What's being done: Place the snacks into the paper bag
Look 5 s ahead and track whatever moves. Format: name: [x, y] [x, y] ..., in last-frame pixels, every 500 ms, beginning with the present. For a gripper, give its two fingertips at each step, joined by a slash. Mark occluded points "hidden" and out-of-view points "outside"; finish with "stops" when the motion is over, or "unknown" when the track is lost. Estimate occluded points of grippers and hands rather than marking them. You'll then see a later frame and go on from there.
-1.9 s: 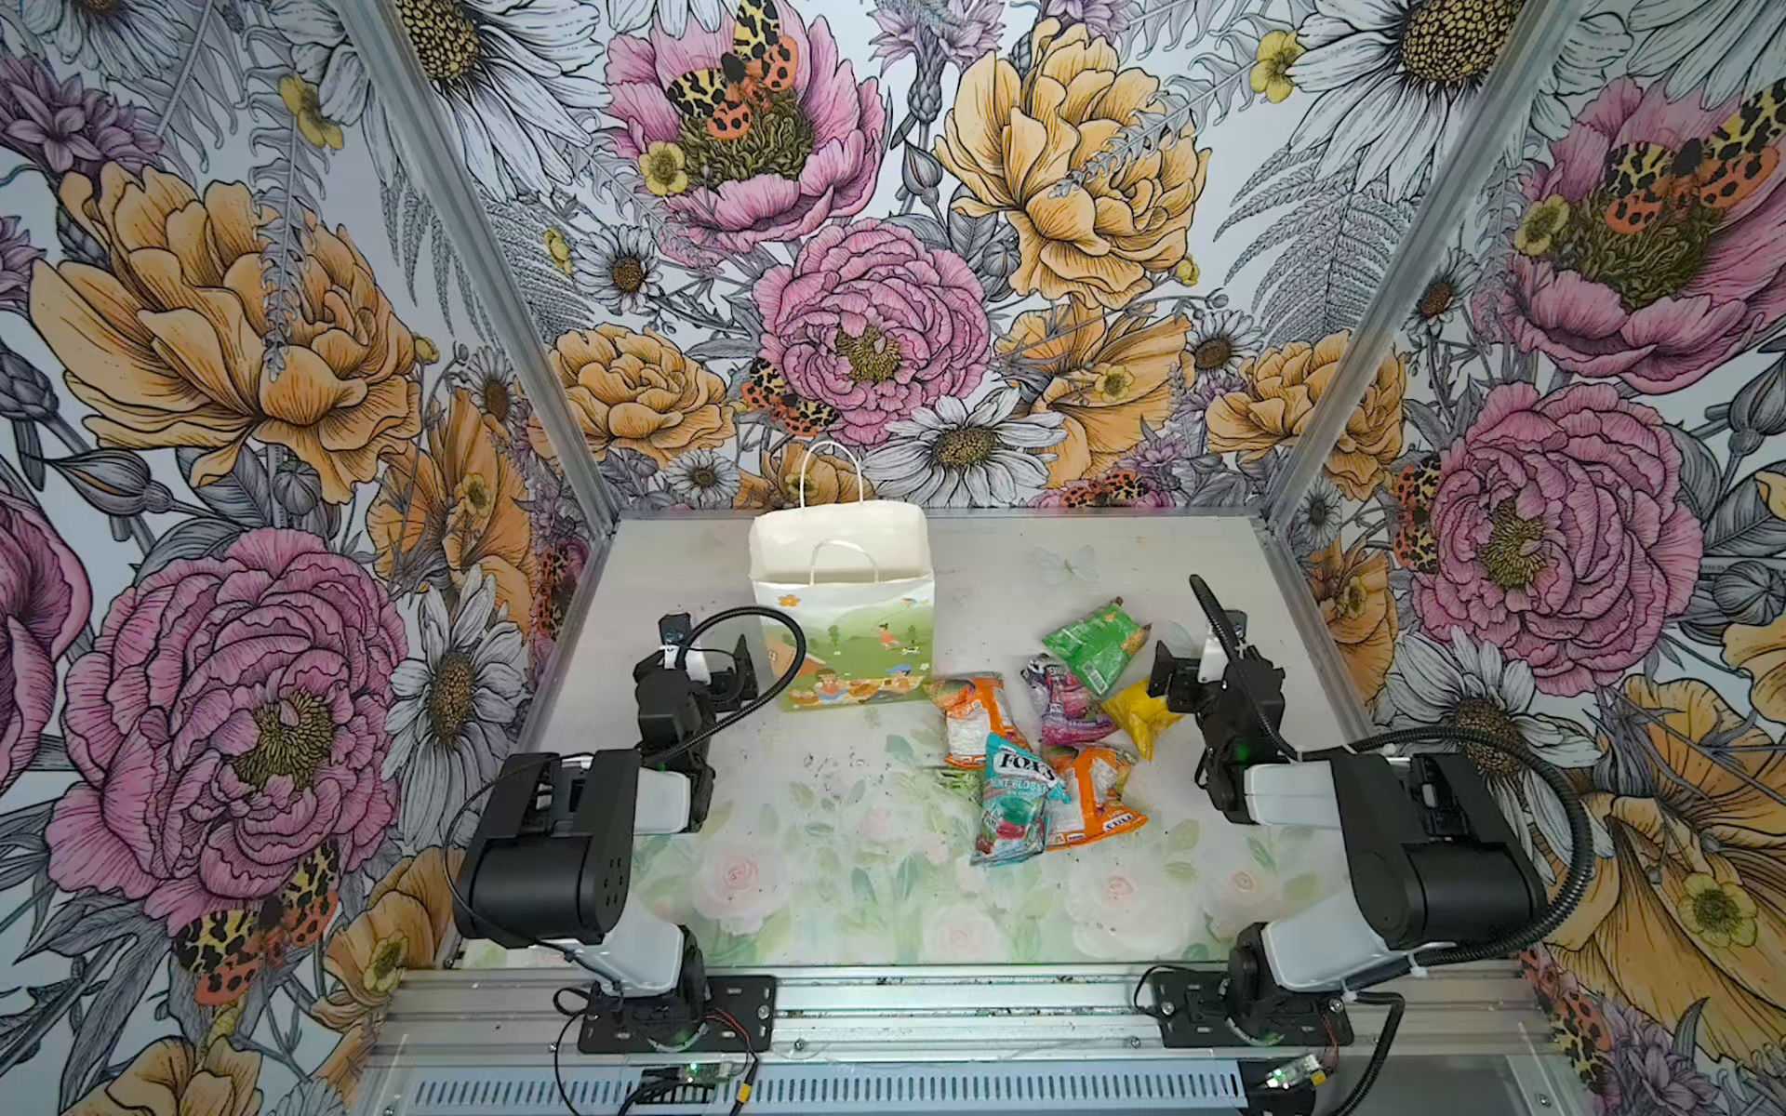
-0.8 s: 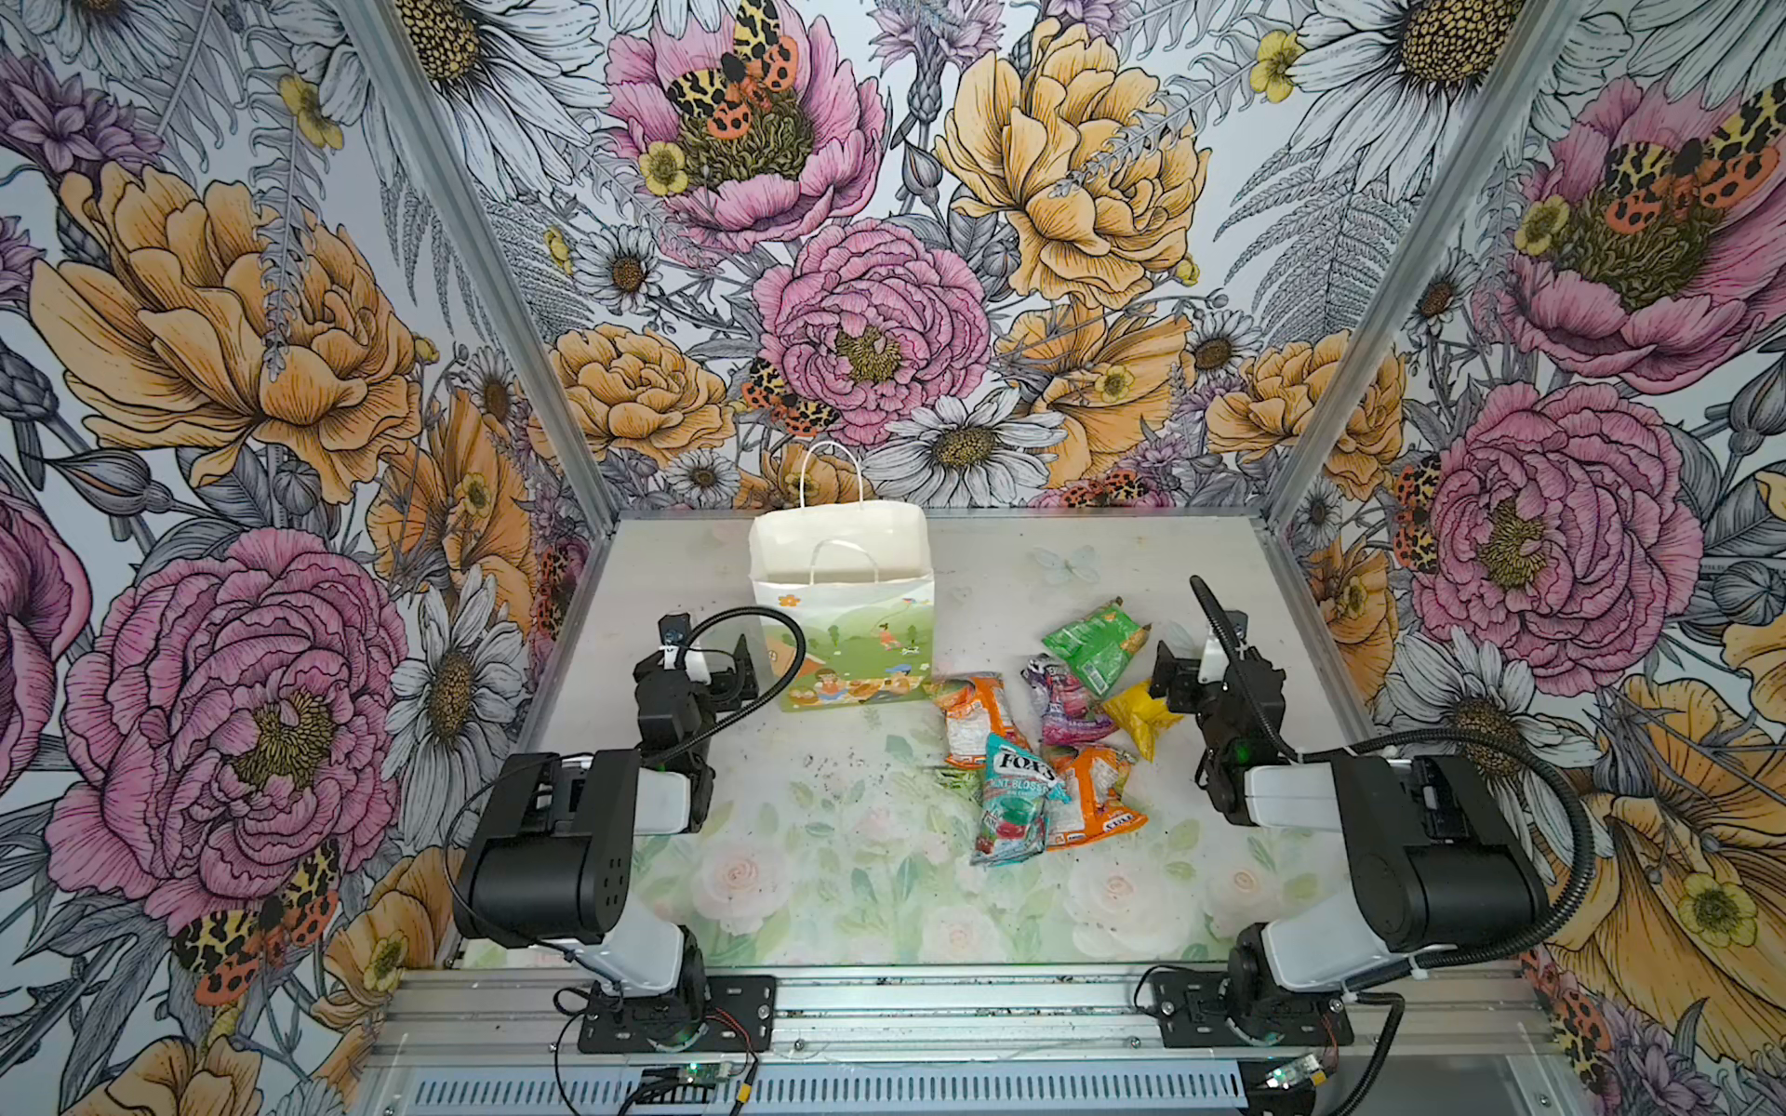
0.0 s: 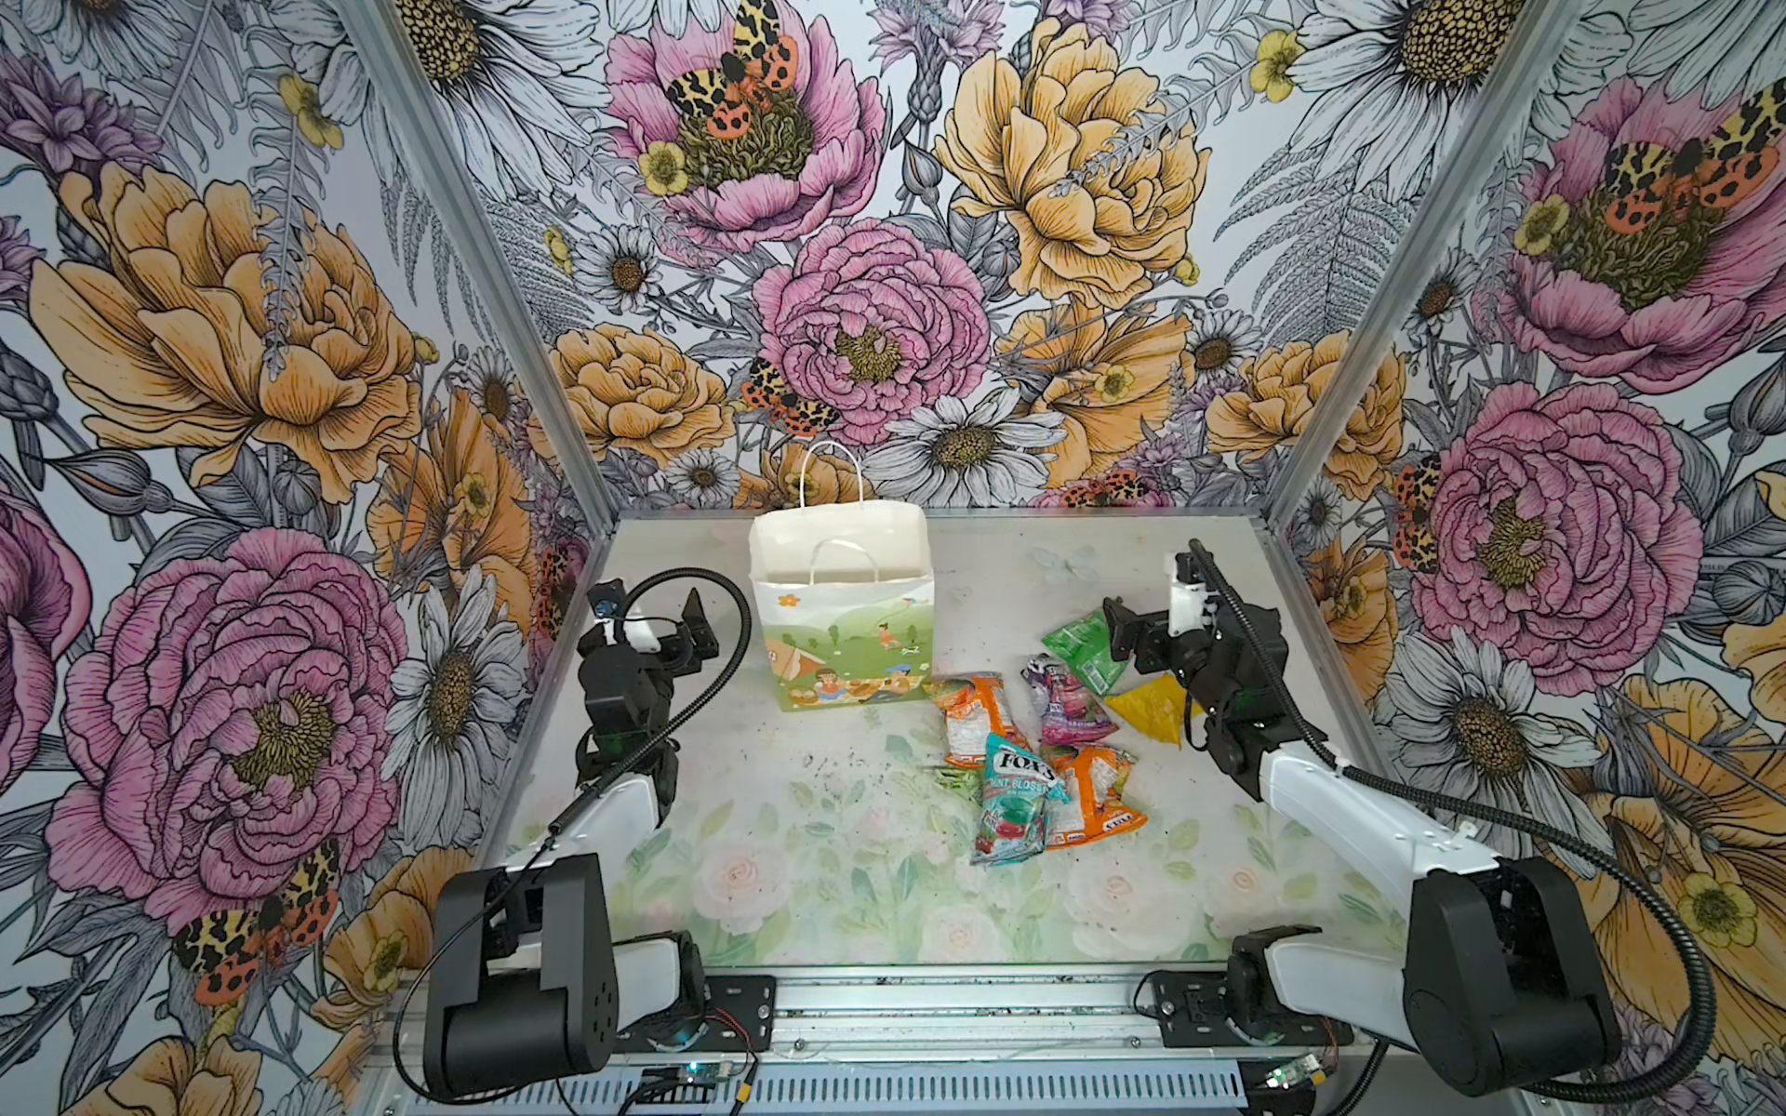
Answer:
robot's left gripper: [621, 611]/[695, 594] [615, 581]/[684, 563] [648, 532]/[701, 517] [699, 502]/[750, 495] [705, 499]/[758, 494] [728, 508]/[781, 506] [727, 538]/[782, 537] [737, 564]/[797, 567] [678, 579]/[745, 567] [665, 564]/[742, 553] [721, 568]/[797, 563]
robot's right gripper: [1103, 603]/[1169, 591] [983, 647]/[1037, 614] [923, 668]/[977, 633] [915, 645]/[971, 613] [907, 632]/[964, 600] [915, 614]/[972, 584] [915, 595]/[971, 566] [907, 580]/[962, 550] [909, 589]/[963, 558] [932, 603]/[986, 567] [973, 648]/[1030, 616]

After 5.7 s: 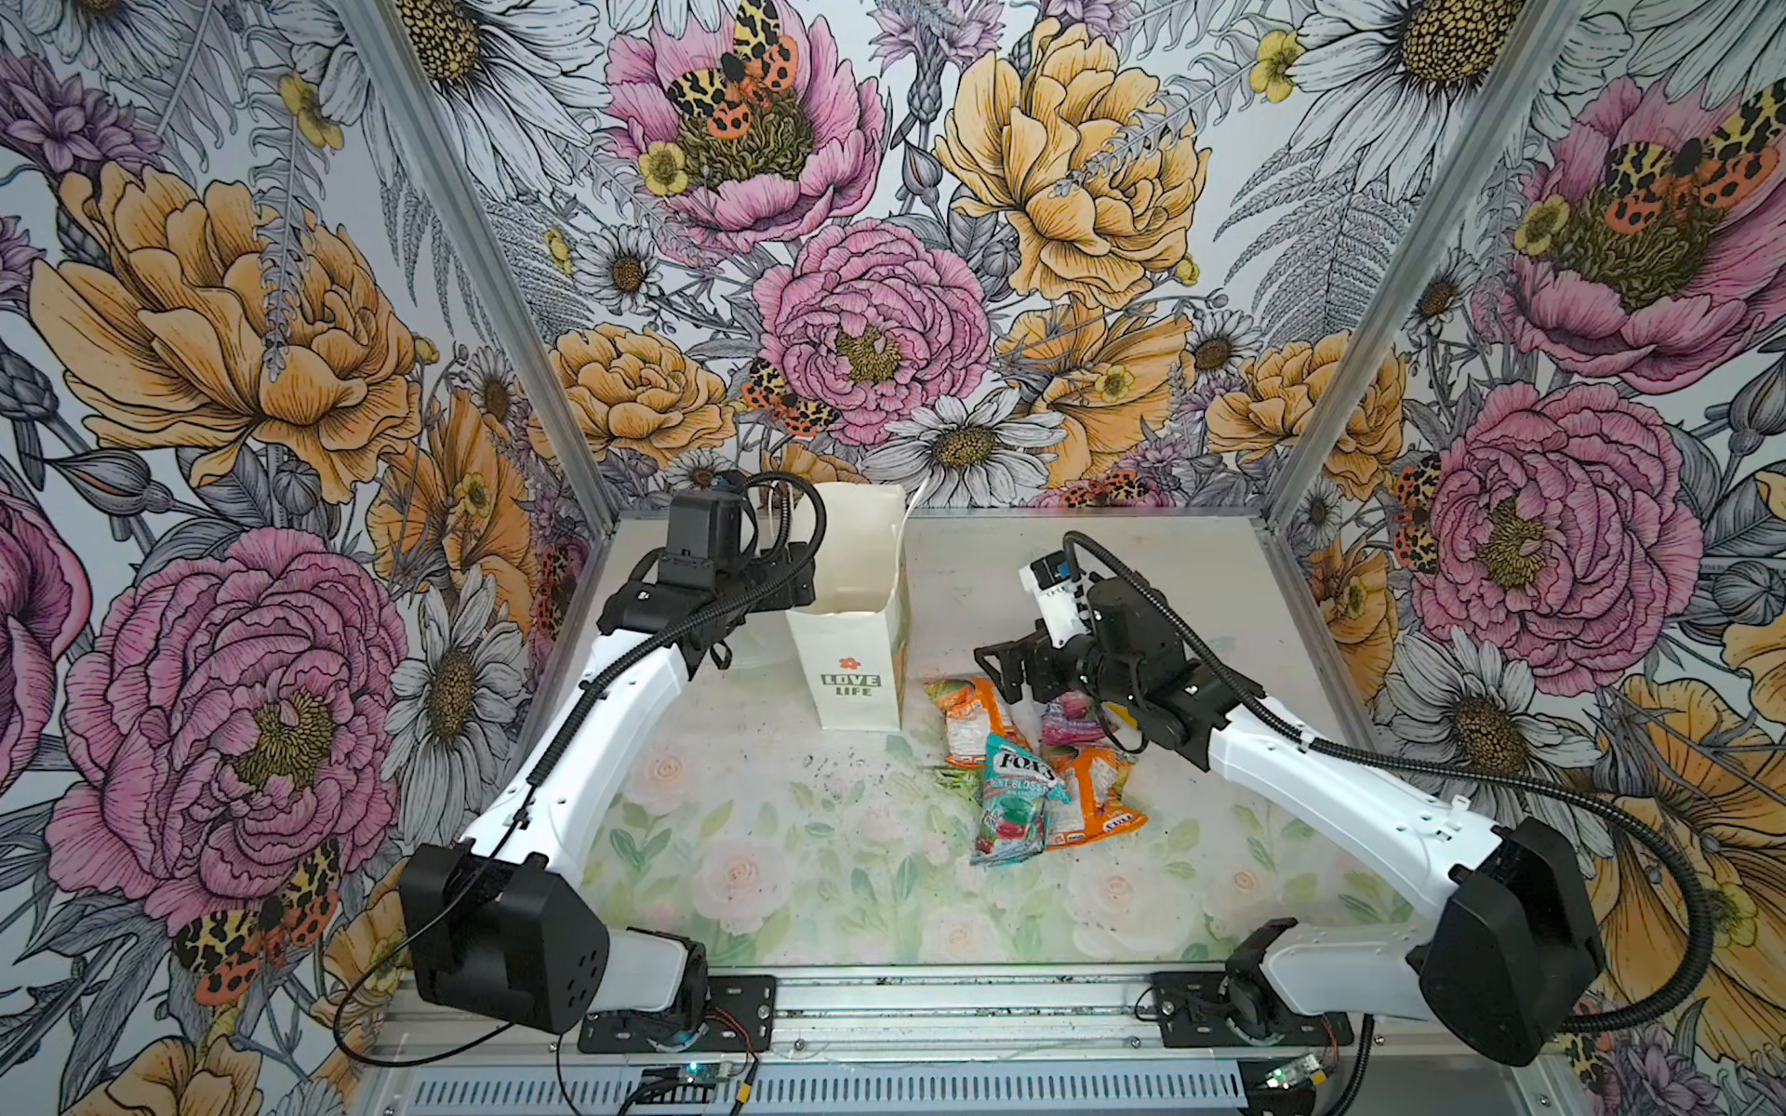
robot's left gripper: [745, 570]/[811, 564] [756, 565]/[803, 559] [763, 564]/[798, 559] [776, 568]/[799, 565] [787, 567]/[790, 567] [790, 566]/[792, 566] [784, 570]/[786, 570] [781, 584]/[783, 583] [785, 584]/[786, 584] [792, 586]/[794, 585] [802, 590]/[804, 590]
robot's right gripper: [976, 655]/[1035, 628] [976, 657]/[1034, 630] [976, 656]/[1035, 629] [977, 655]/[1036, 629] [976, 660]/[1034, 633] [947, 717]/[994, 684] [922, 761]/[972, 719] [920, 726]/[982, 693] [947, 705]/[1012, 691] stops

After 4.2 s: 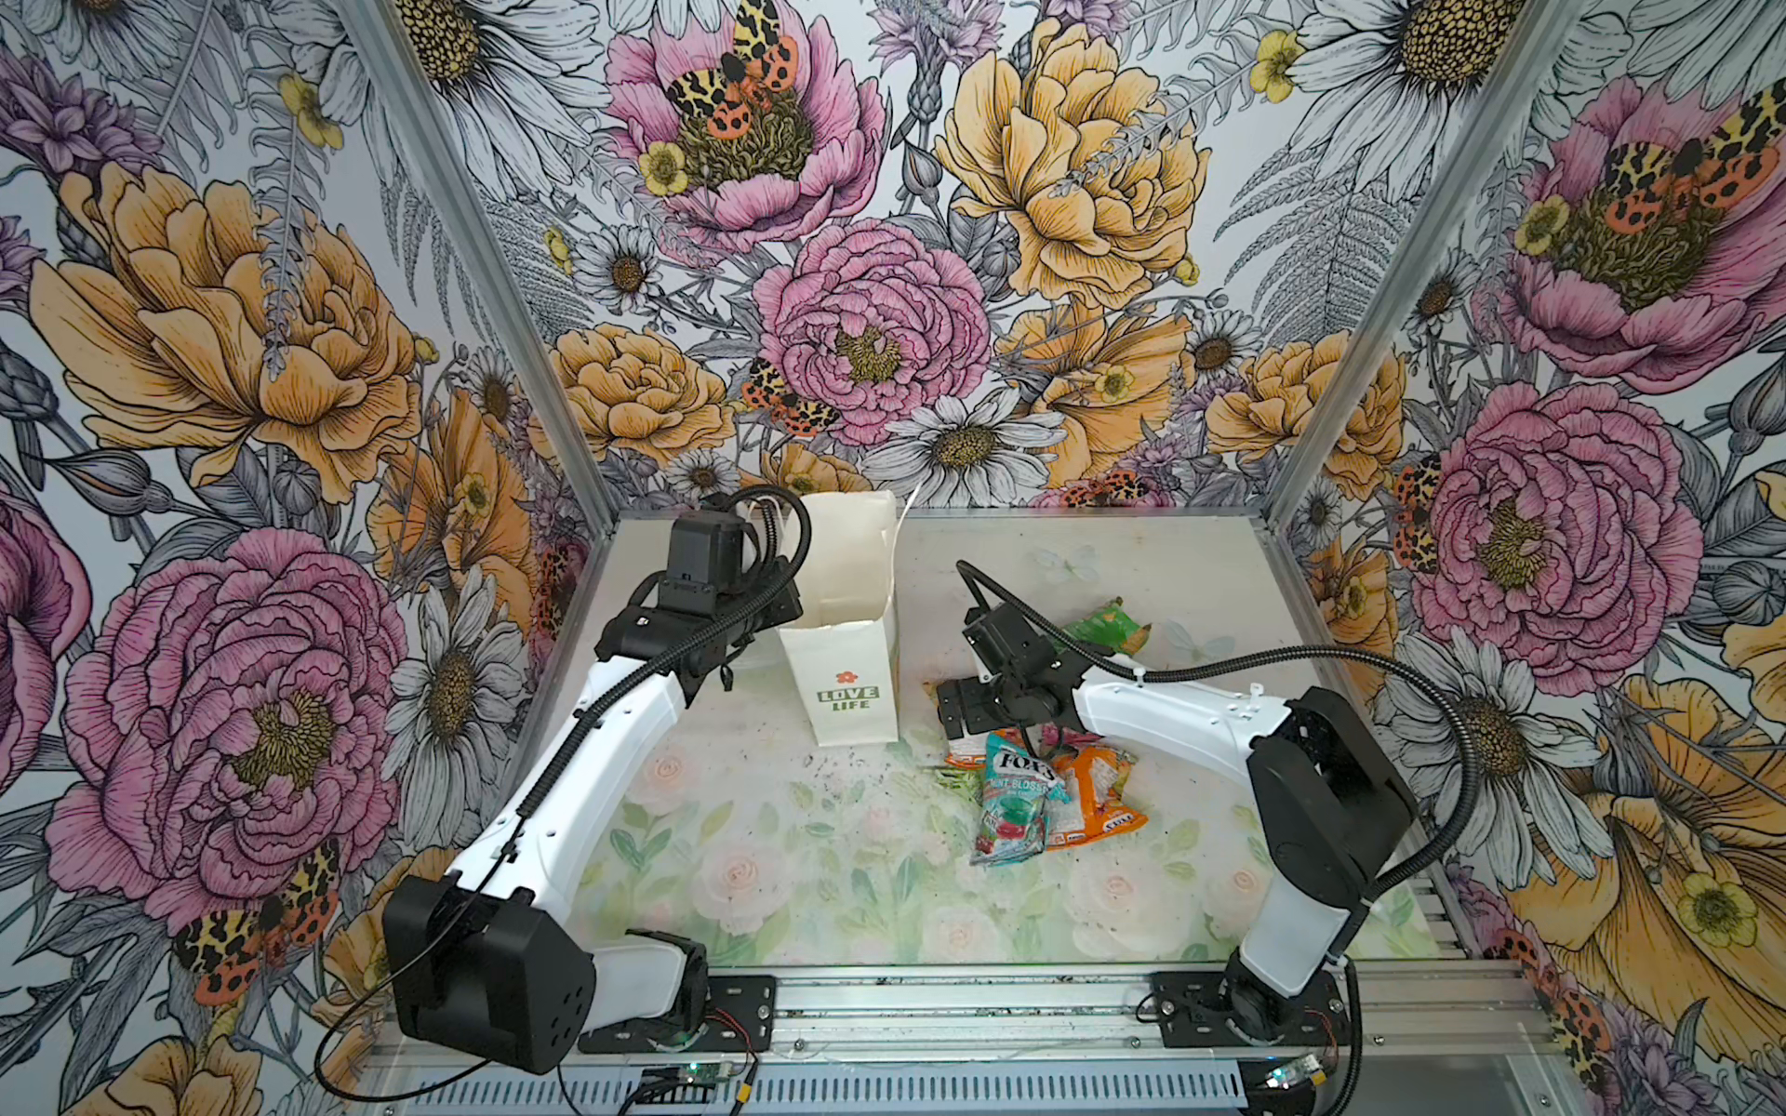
orange and white snack packet: [974, 720] [977, 714] [980, 709] [983, 696] [985, 671] [994, 604] [1002, 513] [946, 475] [882, 499] [874, 527] [885, 552]
robot's right gripper: [941, 714]/[1005, 700] [937, 718]/[1000, 704] [951, 703]/[1001, 692] [968, 690]/[994, 683] [968, 672]/[988, 667] [981, 598]/[998, 595] [995, 493]/[1011, 490] [935, 442]/[948, 439] [869, 477]/[880, 477] [859, 504]/[871, 504] [875, 531]/[888, 532]

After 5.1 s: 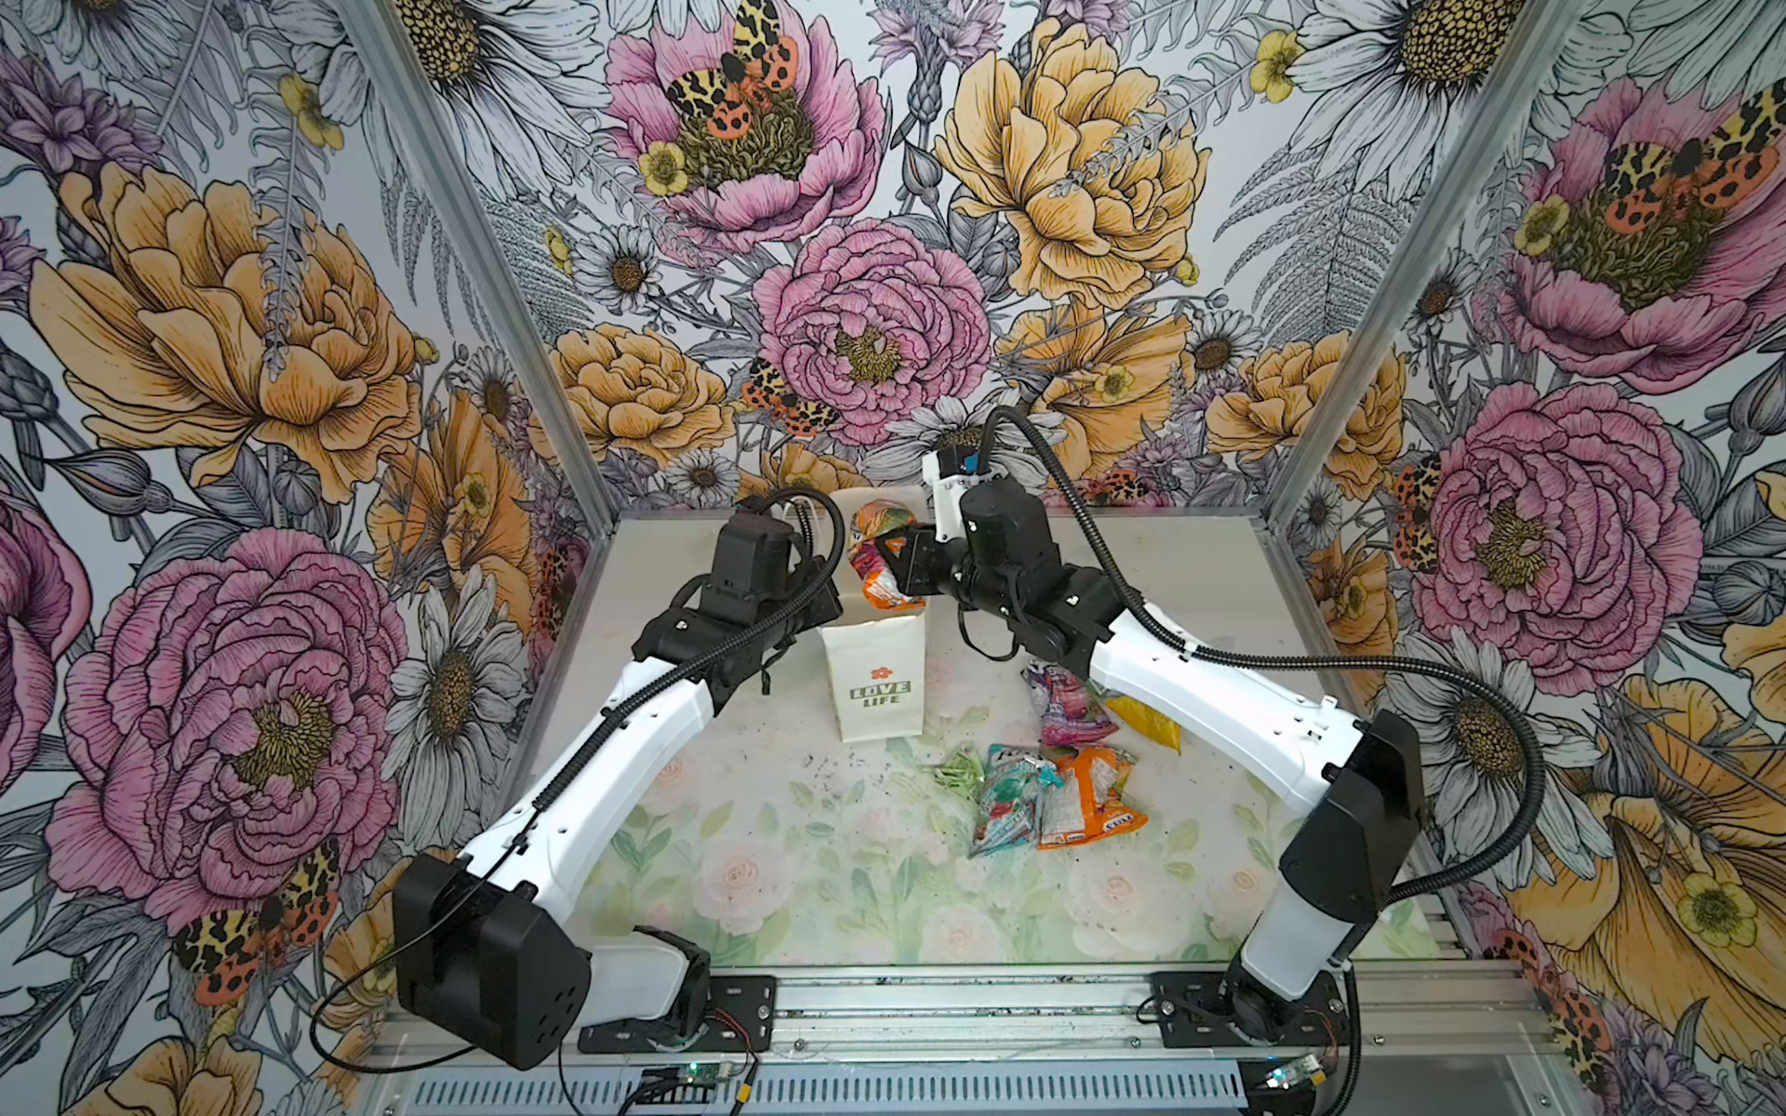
robot's right gripper: [877, 538]/[890, 539] [885, 546]/[899, 546] [884, 544]/[907, 545] [883, 540]/[909, 541] [879, 542]/[910, 542] [885, 536]/[917, 533] [910, 557]/[946, 549] [943, 632]/[996, 621] [983, 709]/[1054, 705] [997, 760]/[1069, 761] [998, 793]/[1070, 797]

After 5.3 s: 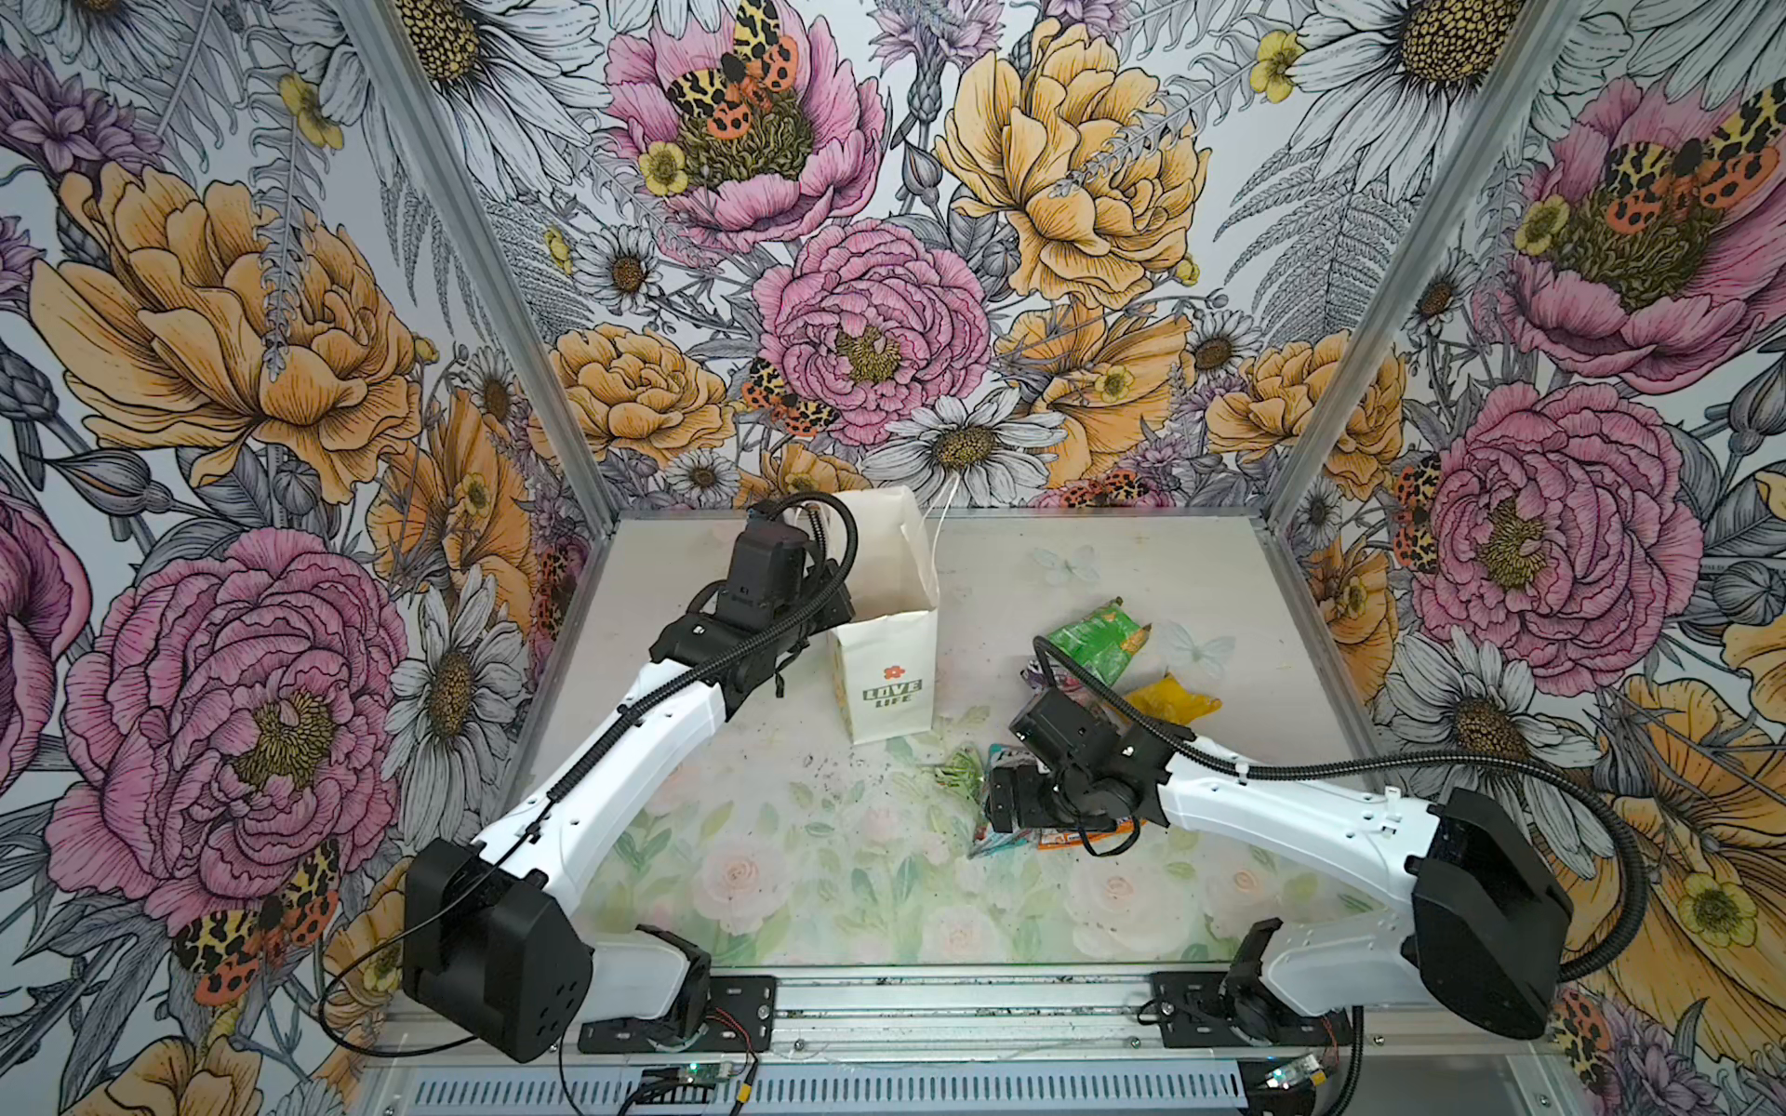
white printed paper bag: [885, 614] [885, 614] [885, 614] [885, 614] [885, 614] [886, 614] [890, 614] [905, 609] [916, 608] stops
teal Fox's candy packet: [1010, 798] [1010, 798] [1012, 797] [1016, 795] [1018, 795] [1020, 788] [1023, 775] [1024, 709] [1020, 602] [992, 533] [949, 497]
robot's left gripper: [836, 585]/[838, 585] [838, 585]/[839, 584] [838, 585]/[840, 584] [839, 584]/[841, 583] [841, 584]/[843, 583] [841, 584]/[843, 583] [845, 584]/[847, 584] [867, 583]/[869, 583] [876, 581]/[878, 581] stops
robot's right gripper: [989, 812]/[1061, 813] [986, 818]/[1057, 814] [989, 799]/[1058, 795] [996, 790]/[1057, 785] [997, 797]/[1046, 791] [1004, 792]/[1034, 788] [1010, 773]/[1032, 771] [1010, 700]/[1029, 697] [1002, 591]/[1022, 586] [988, 493]/[1008, 487] [934, 488]/[953, 483]

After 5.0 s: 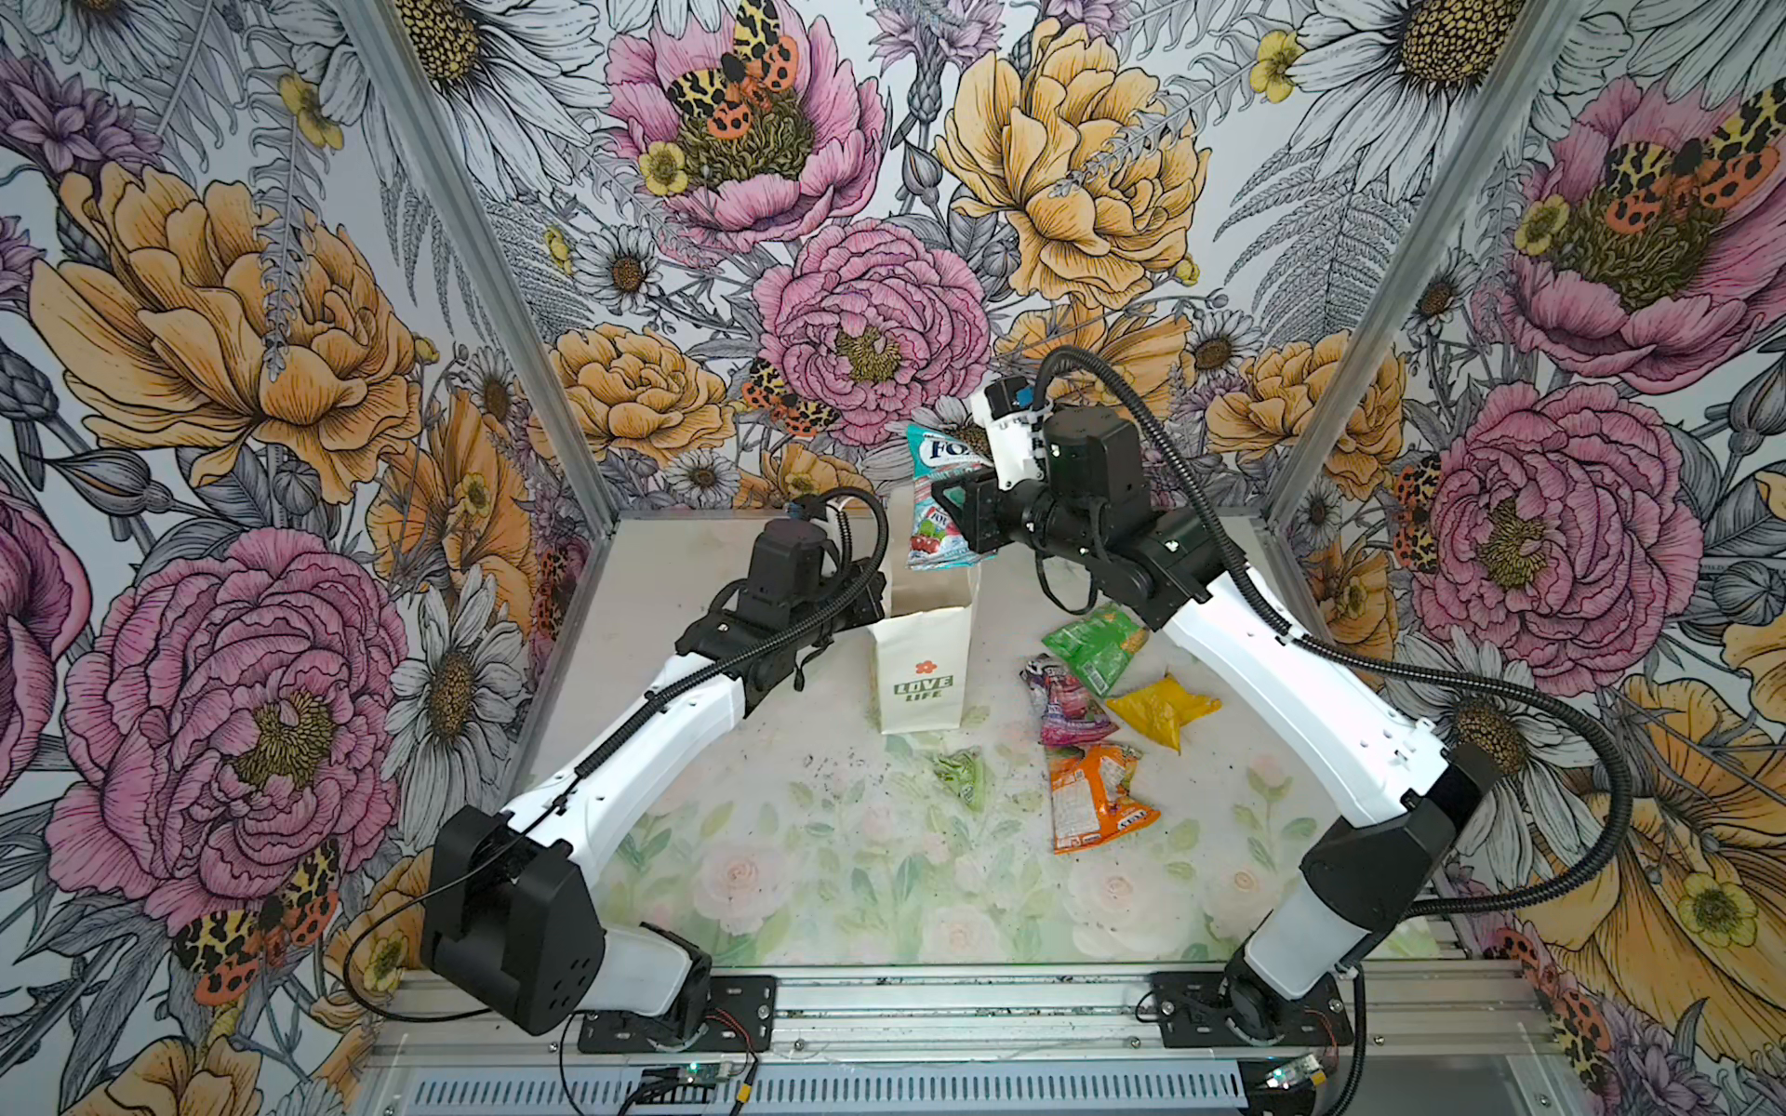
teal Fox's candy packet: [949, 497] [930, 495] [924, 502] [924, 511] [927, 522] [929, 539] [928, 550] [927, 557] [928, 565] stops
robot's right gripper: [934, 488]/[953, 483] [913, 488]/[931, 483] [906, 495]/[924, 491] [911, 504]/[928, 500] [916, 515]/[934, 511] [918, 531]/[935, 527] [916, 538]/[933, 534] [909, 555]/[926, 551] [914, 561]/[931, 557] stops

